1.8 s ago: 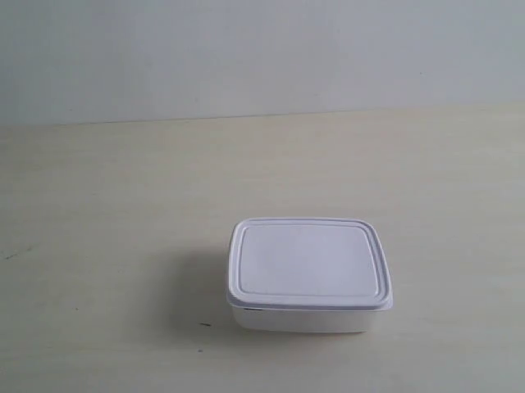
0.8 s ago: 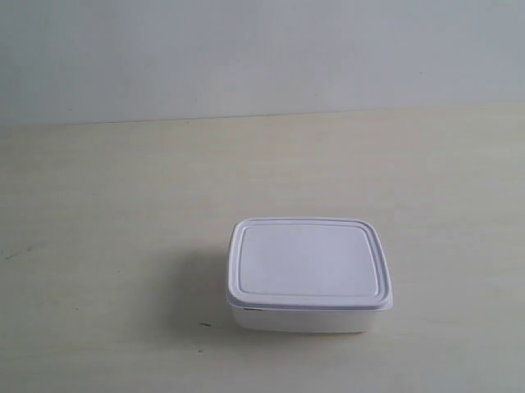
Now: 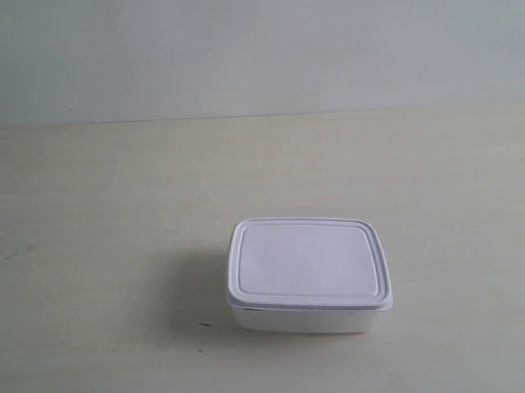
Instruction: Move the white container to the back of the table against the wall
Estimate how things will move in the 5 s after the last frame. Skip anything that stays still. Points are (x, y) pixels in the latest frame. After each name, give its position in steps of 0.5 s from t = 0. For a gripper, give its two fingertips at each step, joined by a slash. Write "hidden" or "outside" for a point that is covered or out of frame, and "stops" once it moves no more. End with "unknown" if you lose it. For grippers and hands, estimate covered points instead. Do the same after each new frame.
white lidded container: (309, 274) (309, 274) (309, 274) (309, 274) (309, 274) (309, 274) (309, 274) (309, 274) (309, 272) (306, 259) (305, 243)
robot's left gripper: outside outside outside (73, 70)/(73, 70) (223, 298)/(224, 299) outside (236, 365)/(237, 366) (253, 360)/(253, 360) (253, 328)/(253, 329) (252, 301)/(253, 301) (242, 274)/(242, 274)
robot's right gripper: outside outside outside (445, 54)/(446, 54) (309, 216)/(310, 217) (326, 340)/(327, 339) (364, 356)/(365, 355) (368, 342)/(369, 342) (358, 330)/(359, 330) (346, 318)/(347, 317) (333, 290)/(334, 290)

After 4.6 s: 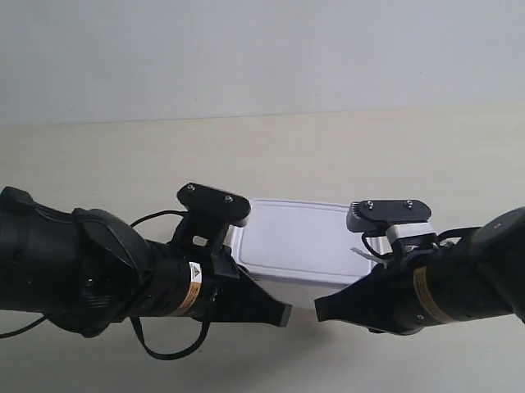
white lidded container: (306, 254) (305, 240) (311, 229) (321, 221) (317, 215) (313, 208) (304, 197) (295, 184) (291, 175) (291, 168) (287, 163)
robot's left gripper: (253, 293)/(253, 293) (241, 267)/(242, 267) (251, 265)/(251, 265) (281, 285)/(281, 286) (289, 275)/(289, 275) (282, 260)/(283, 260) (268, 243)/(268, 243) (262, 224)/(263, 224) (244, 208)/(244, 209) (260, 213)/(260, 214) (259, 195)/(259, 195)
robot's right gripper: (345, 312)/(347, 312) (330, 287)/(332, 286) (332, 273)/(333, 272) (339, 258)/(340, 258) (340, 253)/(341, 253) (328, 245)/(329, 245) (312, 227)/(313, 226) (296, 209)/(297, 209) (295, 193)/(296, 193) (290, 183)/(291, 183) (316, 179)/(317, 179)

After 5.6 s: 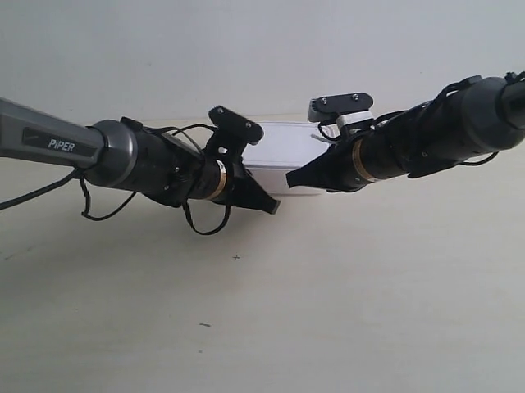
white lidded container: (283, 158) (284, 152) (288, 147) (288, 142) (284, 137) (282, 132) (279, 127) (278, 121) stops
robot's left gripper: (250, 188)/(250, 188) (243, 188)/(243, 188) (248, 178)/(248, 179) (236, 180)/(236, 180) (197, 199)/(197, 199) (169, 308)/(169, 309) (75, 378)/(76, 378) outside outside outside outside
robot's right gripper: (313, 180)/(314, 180) (305, 177)/(306, 177) (299, 165)/(300, 165) (287, 164)/(288, 164) (282, 156)/(283, 156) (280, 147)/(281, 146) (275, 149)/(275, 148) (270, 138)/(271, 137) (269, 139)/(269, 138) (276, 134)/(276, 133) (275, 134)/(275, 134)

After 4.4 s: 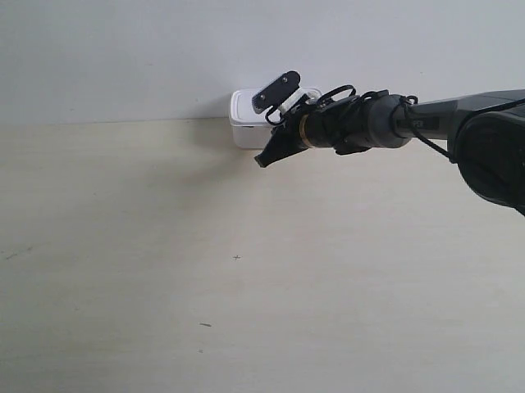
robot's left gripper: outside outside outside outside outside outside outside (88, 336)/(88, 337) (30, 310)/(30, 311) outside outside
robot's right gripper: (275, 134)/(276, 134) (277, 133)/(278, 133) (263, 139)/(264, 139) (271, 142)/(272, 141) (301, 132)/(302, 132) (344, 135)/(346, 135) (451, 179)/(452, 178) (509, 241)/(510, 240) outside (520, 310)/(521, 307) (521, 310)/(521, 308)

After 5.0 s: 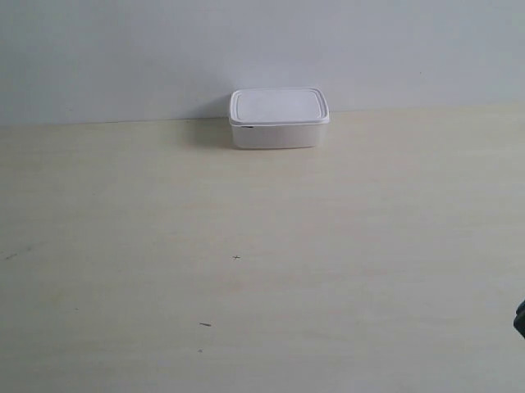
robot's right gripper: (521, 310)/(521, 308) (521, 309)/(522, 306) (523, 296)/(523, 293) outside outside outside stops

